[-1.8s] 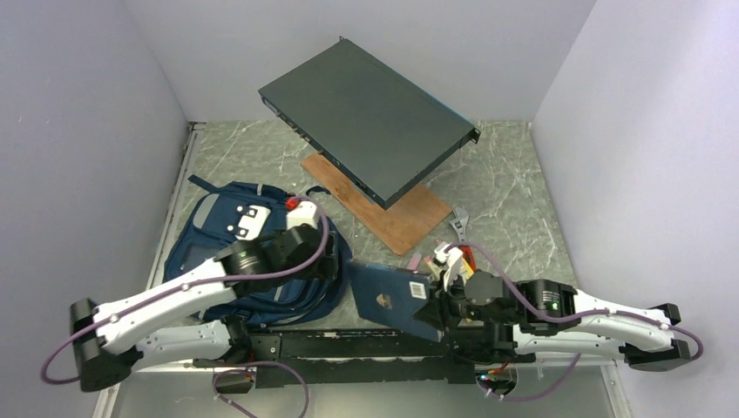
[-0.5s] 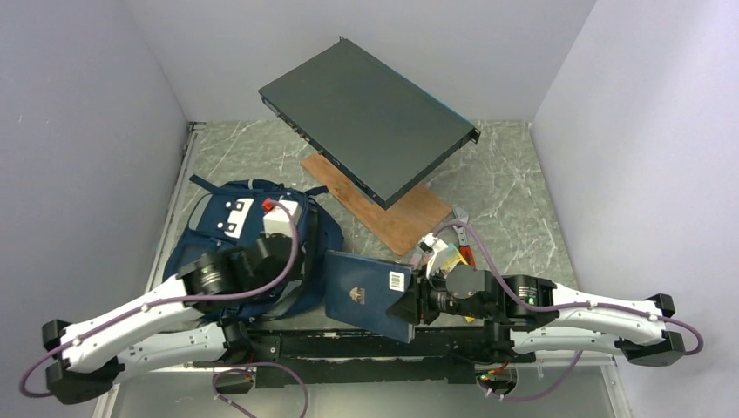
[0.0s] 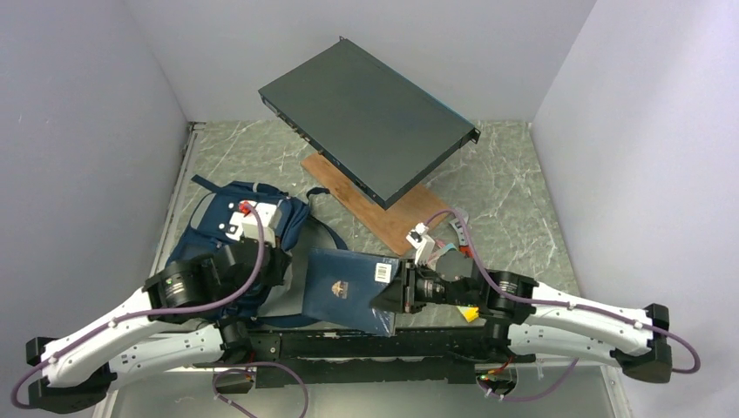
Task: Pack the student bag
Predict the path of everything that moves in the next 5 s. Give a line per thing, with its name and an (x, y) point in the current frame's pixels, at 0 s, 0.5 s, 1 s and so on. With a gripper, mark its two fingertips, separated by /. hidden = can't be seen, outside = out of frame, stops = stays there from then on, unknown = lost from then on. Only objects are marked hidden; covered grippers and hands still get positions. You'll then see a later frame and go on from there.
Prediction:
dark blue book: (350, 291) (318, 278) (298, 266) hidden (271, 264) hidden hidden hidden hidden hidden hidden
robot's left gripper: (289, 258)/(289, 258) (276, 260)/(276, 260) (276, 260)/(276, 260) (278, 259)/(278, 259) (271, 258)/(271, 258) (269, 255)/(269, 255) (267, 255)/(267, 255) (269, 254)/(269, 254) (277, 256)/(277, 256) (285, 275)/(285, 275) (292, 286)/(292, 286)
robot's right gripper: (370, 302)/(373, 302) (337, 290)/(340, 292) (301, 272)/(304, 274) (276, 279)/(290, 280) (292, 294)/(304, 292) (261, 276)/(271, 274) (281, 282)/(301, 270) (316, 272)/(339, 259) (350, 291)/(375, 283) (332, 279)/(344, 285) (317, 274)/(328, 281)

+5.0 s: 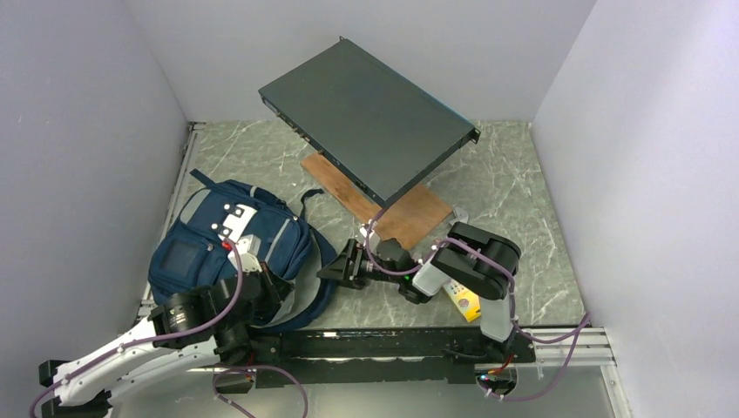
navy blue backpack: (244, 254) (266, 249) (298, 234) (293, 238) (288, 239) (285, 241) (287, 238) (289, 235) stops
robot's left gripper: (292, 286)/(292, 286) (318, 278)/(318, 278) (312, 253)/(312, 253) (258, 242)/(258, 242) (277, 256)/(277, 256) (308, 271)/(308, 271) (326, 267)/(326, 267) (316, 255)/(338, 257) (258, 288)/(287, 284) (251, 300)/(280, 290) (275, 305)/(294, 298)
robot's right gripper: (318, 274)/(327, 280) (355, 273)/(356, 273) (367, 273)/(368, 273) (345, 278)/(346, 277) (349, 282)/(355, 280) (363, 271)/(387, 263) (349, 317)/(369, 295) (310, 330)/(331, 300) (313, 316)/(334, 288) (322, 296)/(322, 296) (331, 290)/(331, 290)

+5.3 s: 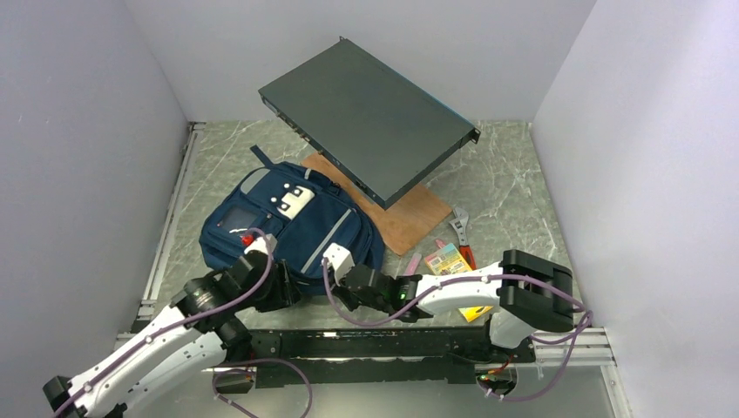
navy blue backpack: (292, 231) (294, 232) (298, 236) (301, 241) (304, 245) (304, 245) (304, 245) (304, 240) (306, 238) (301, 236) (297, 233)
robot's left gripper: (286, 300)/(301, 297) (294, 292)/(308, 294) (316, 304)/(316, 304) (333, 311)/(346, 314) (279, 286)/(307, 282) (274, 303)/(295, 291) (281, 313)/(300, 299) (273, 298)/(282, 289) (255, 288)/(268, 275) (284, 308)/(297, 289) (292, 322)/(301, 309)
robot's right gripper: (331, 291)/(331, 291) (335, 290)/(336, 290) (346, 291)/(346, 291) (345, 302)/(365, 283) (333, 319)/(347, 309) (320, 313)/(336, 310) (332, 309)/(333, 309) (333, 318)/(333, 318) (342, 309)/(342, 309) (333, 306)/(333, 306) (332, 307)/(332, 307)

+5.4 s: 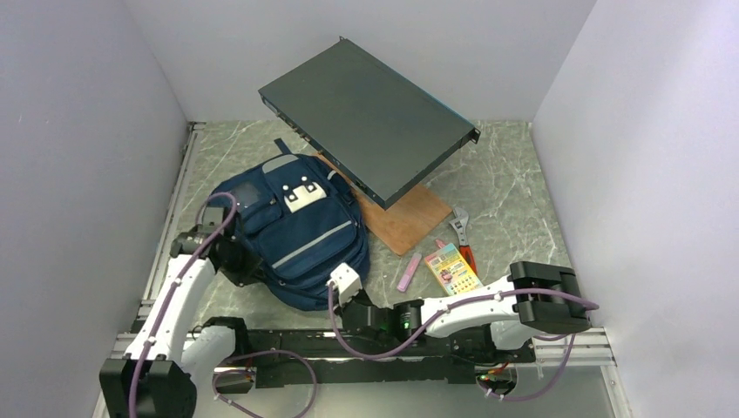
navy blue backpack: (292, 231) (285, 232) (281, 234) (281, 234) (281, 234) (281, 234) (281, 234) (281, 240) (279, 243) (284, 246) (287, 249)
robot's left gripper: (262, 279)/(262, 279) (242, 282)/(242, 282) (243, 287)/(259, 271) (280, 274)/(298, 270) (310, 291)/(332, 296) (318, 286)/(340, 291) (323, 288)/(333, 289) (310, 288)/(310, 288) (288, 297)/(288, 297) (321, 308)/(321, 308) (327, 306)/(346, 310)
robot's right gripper: (338, 302)/(338, 302) (357, 272)/(357, 272) (359, 291)/(374, 280) (361, 292)/(374, 277) (346, 281)/(353, 271) (343, 276)/(343, 276) (352, 273)/(352, 273) (363, 249)/(363, 249) (361, 234)/(361, 234) (372, 230)/(383, 229) (363, 263)/(375, 256)

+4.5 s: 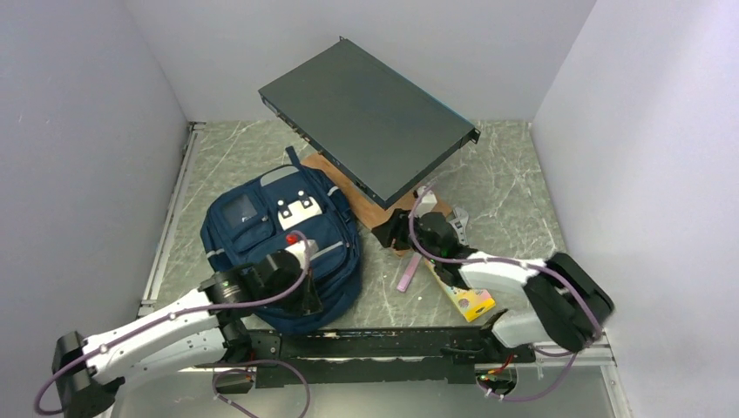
robot's left gripper: (322, 308)/(322, 308) (326, 306)/(346, 310) (293, 270)/(325, 275) (300, 279)/(328, 283) (300, 287)/(316, 283) (299, 289)/(315, 284) (300, 289)/(317, 284) (301, 288)/(317, 282) (298, 286)/(321, 280) (273, 282)/(306, 278) (270, 294)/(300, 285)
robot's right gripper: (372, 230)/(384, 229) (363, 264)/(375, 257) (349, 285)/(355, 281) (369, 243)/(379, 242) (359, 237)/(364, 239) (347, 242)/(348, 243) (349, 245)/(349, 245) (358, 268)/(358, 268) (351, 289)/(356, 286) (362, 274)/(373, 255) (358, 254)/(362, 243)

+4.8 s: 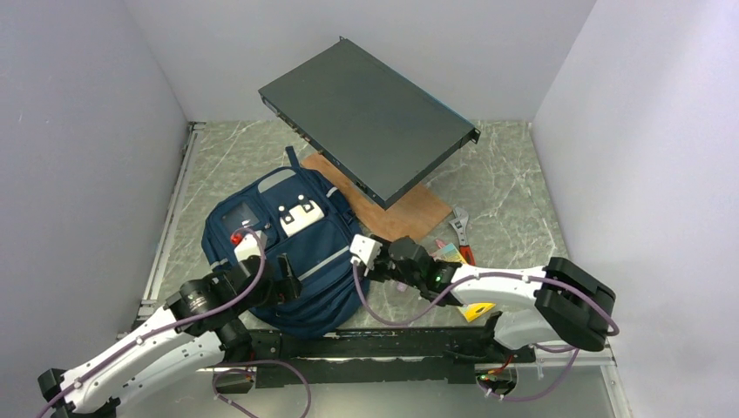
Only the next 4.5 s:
navy blue backpack: (288, 249) (288, 249) (288, 249) (294, 248) (304, 245) (297, 234) (290, 232) stops
robot's left gripper: (270, 294)/(301, 286) (273, 293)/(304, 285) (280, 294)/(307, 283) (287, 291)/(307, 278) (284, 287)/(308, 268) (291, 291)/(308, 270) (290, 288)/(312, 270) (297, 298)/(319, 291) (314, 289)/(333, 289) (317, 283)/(333, 283)
robot's right gripper: (362, 263)/(367, 247) (356, 262)/(359, 248) (355, 259)/(355, 259) (349, 286)/(349, 286) (335, 289)/(335, 289) (339, 266)/(339, 266) (324, 279)/(326, 279) (322, 276)/(338, 273) (335, 266)/(351, 265) (341, 267)/(352, 267)

